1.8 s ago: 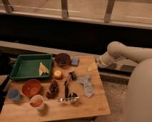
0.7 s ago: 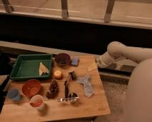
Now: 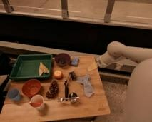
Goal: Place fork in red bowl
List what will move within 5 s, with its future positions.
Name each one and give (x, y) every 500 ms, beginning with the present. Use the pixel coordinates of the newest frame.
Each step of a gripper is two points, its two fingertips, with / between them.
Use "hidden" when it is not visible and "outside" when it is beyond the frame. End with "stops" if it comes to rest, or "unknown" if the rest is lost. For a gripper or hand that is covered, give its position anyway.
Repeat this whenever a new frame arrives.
robot's right gripper: (89, 70)/(100, 66) (88, 70)/(99, 65) (77, 73)/(85, 64) (73, 85)/(76, 72) (73, 87)/(74, 74) (68, 93)/(69, 79) (66, 97)/(68, 83) (65, 99)/(67, 85) (65, 100)/(67, 86) (64, 103)/(66, 89) (63, 106)/(65, 92)

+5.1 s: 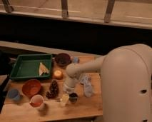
silver fork: (67, 99) (68, 99) (68, 97) (69, 93) (66, 86) (62, 79) (57, 74) (47, 70) (46, 70) (42, 71) (35, 75)
robot's right gripper: (63, 106)/(65, 93) (63, 103)/(64, 97) (65, 100)/(66, 98) (66, 95)/(66, 93) (67, 88)/(67, 87) (63, 79)/(64, 78) (56, 74)/(56, 72) (47, 71)/(47, 69) (45, 71)/(44, 69) (42, 72)/(42, 70) (33, 76)/(33, 75)

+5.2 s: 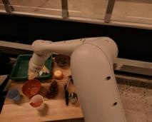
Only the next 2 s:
silver fork: (33, 77) (28, 82) (28, 83) (29, 86) (30, 89)
robot's right gripper: (31, 79)/(30, 77) (26, 85)/(25, 80) (28, 87)/(25, 79) (29, 89)/(25, 79) (30, 89)/(26, 76)

